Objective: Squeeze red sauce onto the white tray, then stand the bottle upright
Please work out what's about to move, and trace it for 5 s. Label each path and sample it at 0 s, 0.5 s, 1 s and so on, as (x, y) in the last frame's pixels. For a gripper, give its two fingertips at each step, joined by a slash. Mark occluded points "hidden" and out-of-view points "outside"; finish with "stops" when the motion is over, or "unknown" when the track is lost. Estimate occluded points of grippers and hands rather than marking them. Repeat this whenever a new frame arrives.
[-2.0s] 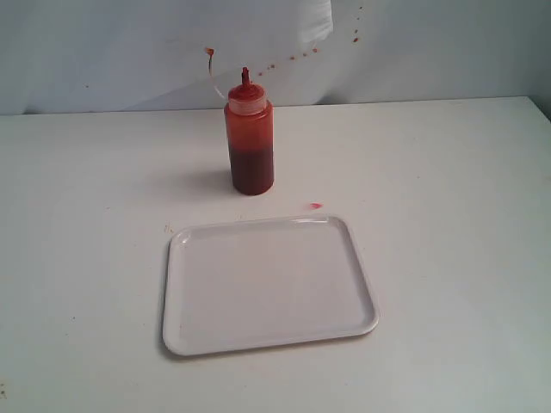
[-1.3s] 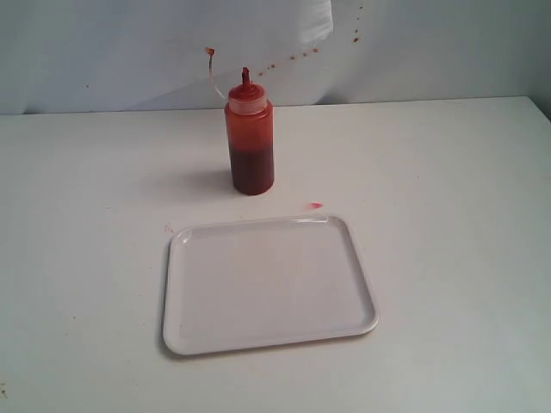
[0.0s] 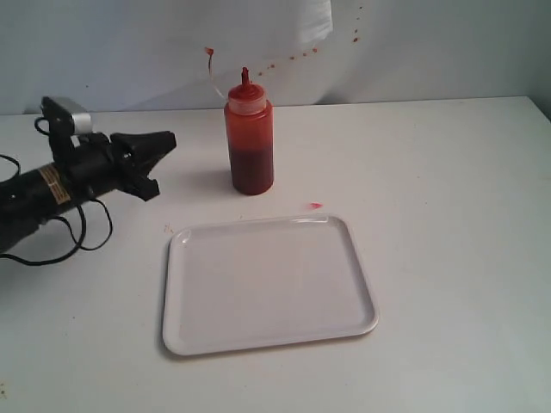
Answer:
red sauce squeeze bottle: (250, 141) (250, 141) (253, 141) (253, 139) (251, 140) (227, 122) (205, 67) (187, 66) (177, 61) (221, 109) (234, 133)
robot's left gripper: (174, 141)/(176, 142) (184, 158)/(217, 176) (251, 141)/(286, 176) (251, 154)/(288, 178) (257, 158)/(282, 175) (246, 140)/(268, 157) (234, 96)/(249, 124) (199, 86)/(209, 132) (172, 47)/(181, 104) (211, 65)/(201, 120) (220, 79)/(192, 122)
robot's right gripper: outside outside outside outside outside outside outside outside outside (395, 31)/(476, 7) (331, 100)/(411, 81)

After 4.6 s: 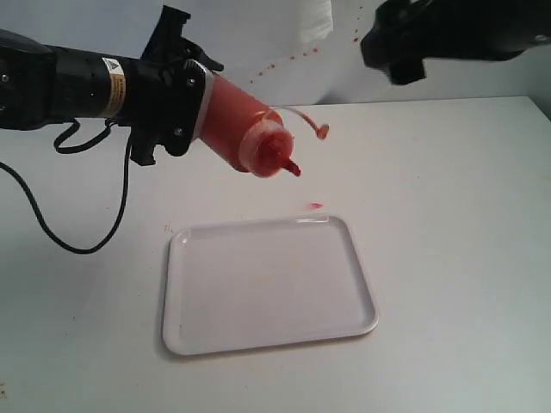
red sauce squeeze bottle: (232, 122) (234, 135) (236, 149) (237, 156) (238, 155) stops
robot's left gripper: (220, 67)/(205, 121) (218, 79)/(188, 120) (242, 100)/(205, 132) (234, 79)/(196, 113) (236, 80)/(198, 114) (240, 84)/(202, 118) stops
robot's right gripper: (366, 55)/(461, 21) (320, 109)/(392, 92) (269, 159)/(317, 122) (242, 185)/(289, 147) (223, 178)/(265, 141) (213, 179)/(252, 142) (222, 175)/(253, 143) (224, 172)/(256, 142) (221, 175)/(272, 132) (227, 177)/(259, 149) (213, 191)/(260, 154)

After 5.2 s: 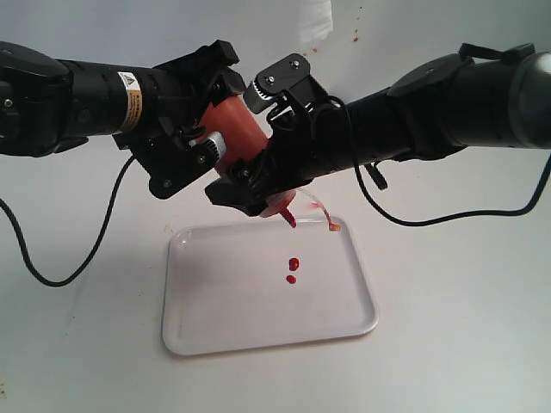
red sauce squeeze bottle: (241, 151) (241, 152) (241, 152) (241, 152) (241, 152) (226, 139) (189, 107) (153, 75) (163, 91) (221, 115) (234, 116)
robot's left gripper: (242, 84)/(202, 116) (242, 84)/(203, 117) (242, 84)/(203, 117) (242, 84)/(203, 117) (242, 84)/(203, 117) (241, 83)/(203, 118) (217, 84)/(199, 137) (125, 54)/(160, 99) (154, 138)/(180, 162) (220, 141)/(244, 171) (236, 147)/(260, 177)
robot's right gripper: (210, 196)/(260, 155) (224, 185)/(256, 159) (224, 185)/(256, 159) (224, 185)/(256, 159) (218, 190)/(261, 155) (224, 185)/(270, 133) (313, 82)/(374, 24) (335, 78)/(387, 67) (233, 143)/(268, 106) (205, 172)/(249, 126) (202, 127)/(239, 99)

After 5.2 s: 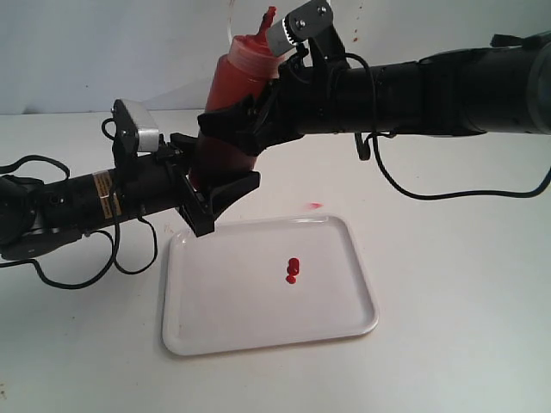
red sauce squeeze bottle: (233, 115) (233, 115) (265, 126) (288, 123) (256, 130) (243, 145) stops
robot's left gripper: (235, 146)/(259, 176) (235, 146)/(259, 176) (230, 128)/(267, 172) (221, 117)/(262, 155) (202, 107)/(250, 141) (197, 107)/(246, 137) (196, 107)/(246, 137) (194, 103)/(244, 132) (197, 94)/(247, 125) (230, 97)/(230, 97) (119, 23)/(119, 23)
robot's right gripper: (202, 126)/(239, 99) (204, 125)/(241, 99) (238, 133)/(270, 101) (262, 131)/(290, 107) (228, 136)/(255, 113) (220, 149)/(247, 125) (215, 150)/(249, 122) (200, 131)/(244, 99) outside outside outside

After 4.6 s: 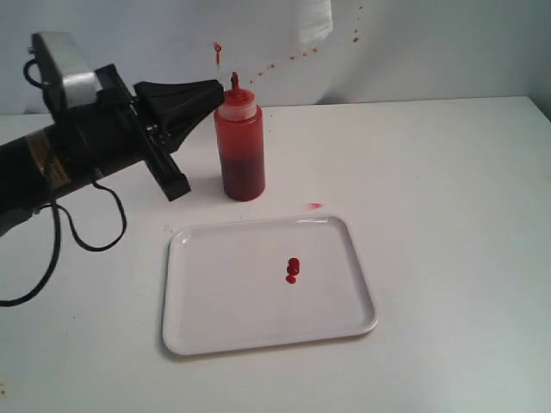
robot's left gripper: (220, 90)/(220, 90) outside outside outside outside outside outside outside outside stops

